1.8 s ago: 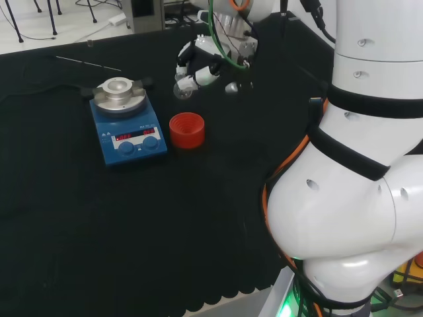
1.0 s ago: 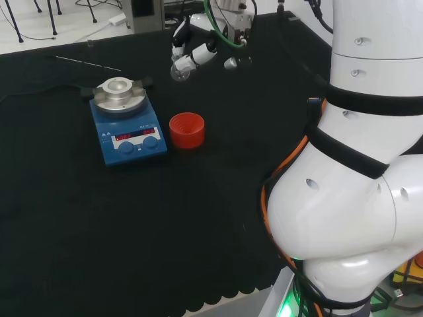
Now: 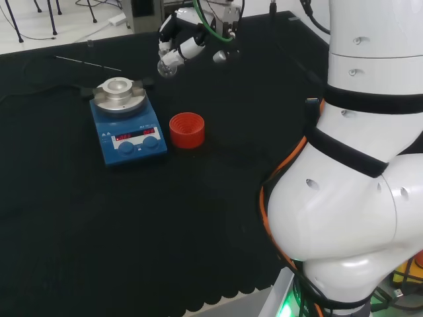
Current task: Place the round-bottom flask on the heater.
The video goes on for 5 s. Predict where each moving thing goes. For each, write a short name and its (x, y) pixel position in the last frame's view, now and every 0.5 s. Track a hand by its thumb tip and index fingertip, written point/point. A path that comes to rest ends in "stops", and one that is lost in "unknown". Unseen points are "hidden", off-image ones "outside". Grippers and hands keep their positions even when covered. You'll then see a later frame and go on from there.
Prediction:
round-bottom glass flask: (167, 65) (159, 63) (150, 63) (142, 61) (133, 61) (126, 62) (122, 65) (115, 68) (111, 70) (111, 73) (113, 75)
white robot hand: (165, 61)/(164, 52) (157, 58)/(156, 50) (148, 58)/(147, 50) (140, 56)/(139, 48) (132, 55)/(131, 47) (126, 56)/(124, 49) (121, 59)/(119, 52) (115, 62)/(112, 55) (111, 64)/(108, 57) (111, 66)/(108, 59) (112, 68)/(109, 62)

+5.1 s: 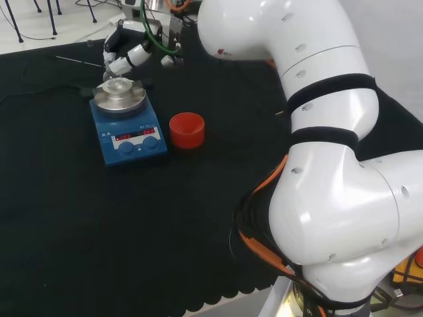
white robot hand: (112, 69)/(109, 62) (116, 73)/(113, 67) (117, 76)/(115, 69) (116, 76)/(113, 69) (114, 74)/(111, 68) (112, 73)/(109, 67) (114, 74)/(110, 66) (116, 74)/(111, 65) (121, 65)/(114, 54) (128, 65)/(120, 57) (134, 62)/(121, 60)

